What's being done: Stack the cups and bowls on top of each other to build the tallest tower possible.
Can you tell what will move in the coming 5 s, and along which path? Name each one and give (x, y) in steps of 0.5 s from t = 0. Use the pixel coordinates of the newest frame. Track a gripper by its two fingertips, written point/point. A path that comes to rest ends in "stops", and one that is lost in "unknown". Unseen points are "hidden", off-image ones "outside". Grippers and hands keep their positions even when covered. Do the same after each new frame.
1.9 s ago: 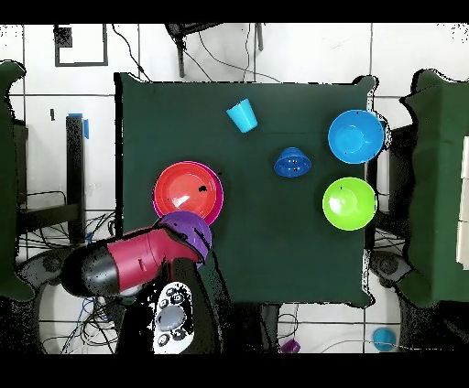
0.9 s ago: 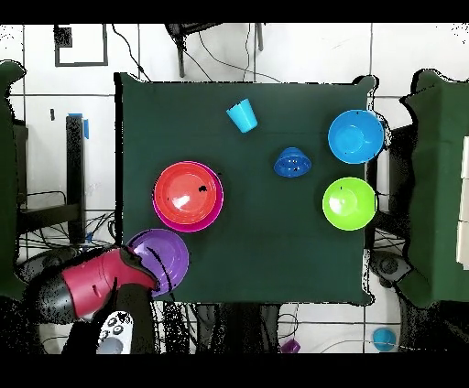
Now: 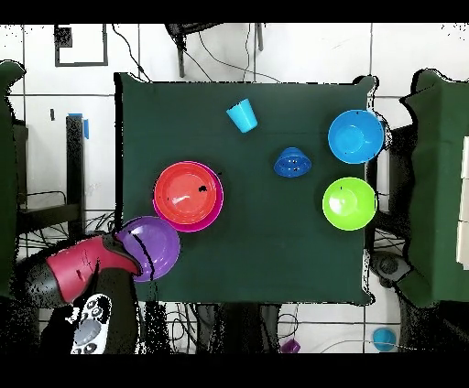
purple bowl: (147, 249) (158, 241) (169, 240) (176, 241) (178, 241) (176, 237) (175, 231) (173, 209) (169, 195) (167, 183) (171, 171)
gripper: (118, 257)/(118, 257) (129, 248)/(129, 248) (139, 242)/(139, 242) (147, 237)/(147, 237) (148, 231)/(148, 231) (146, 223)/(146, 223) (145, 222)/(145, 222) (142, 212)/(142, 212) (137, 198)/(137, 198) (134, 188)/(134, 188) (137, 172)/(137, 172)

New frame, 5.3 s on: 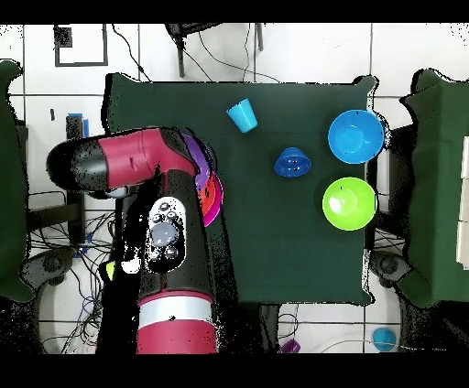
purple bowl: (179, 163) (195, 166) (193, 177) (179, 188) (178, 189) (181, 188) (181, 188) (180, 189) (181, 188) (183, 189) (186, 191)
gripper: (144, 168)/(144, 168) (166, 165)/(166, 165) (166, 179)/(166, 179) (145, 194)/(145, 194) (147, 193)/(147, 193) (150, 193)/(150, 193) (150, 193)/(150, 193) (149, 191)/(149, 191) (149, 191)/(149, 191) (151, 191)/(151, 191) (163, 188)/(163, 188)

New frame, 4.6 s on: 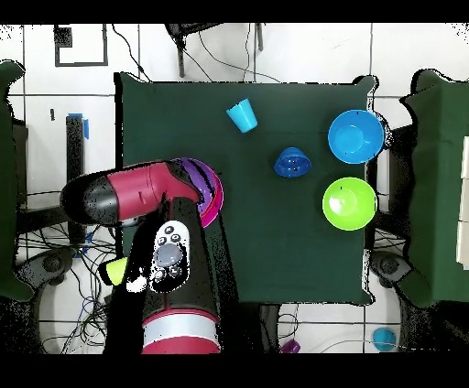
gripper: (154, 191)/(154, 191) (162, 188)/(167, 188) (157, 189)/(172, 190) (157, 190)/(172, 191) (153, 192)/(167, 193) (144, 203)/(159, 203) (134, 215)/(149, 214) (123, 228)/(137, 227) (115, 241)/(129, 240) (103, 247)/(117, 245) (91, 246)/(106, 245)

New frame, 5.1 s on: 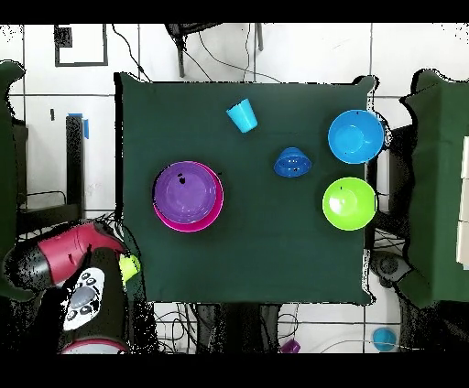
gripper: (90, 247)/(105, 245) (80, 262)/(95, 261) (83, 278)/(97, 276) (93, 279)/(107, 277) (96, 281)/(110, 279) (94, 288)/(107, 285) (106, 295)/(119, 292) (106, 302)/(119, 300) (118, 284)/(132, 284) (142, 260)/(155, 261) (146, 259)/(159, 261)

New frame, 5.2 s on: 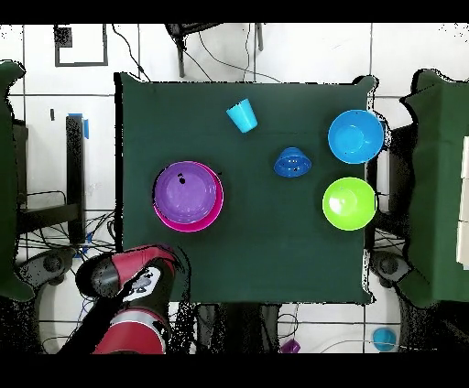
purple bowl: (185, 193) (185, 193) (185, 193) (185, 193) (185, 193) (185, 193) (185, 193) (188, 189) (194, 183) (198, 179) (198, 178)
large pink bowl: (188, 196) (188, 196) (188, 196) (188, 196) (188, 196) (188, 196) (188, 196) (190, 194) (194, 190) (197, 186) (198, 185)
gripper: (145, 259)/(158, 260) (144, 258)/(157, 259) (145, 249)/(159, 251) (142, 241)/(155, 242) (142, 239)/(156, 241) (140, 233)/(154, 235) (139, 225)/(153, 227) (149, 211)/(163, 214) (159, 206)/(174, 209) (161, 203)/(175, 205) (161, 202)/(176, 204)

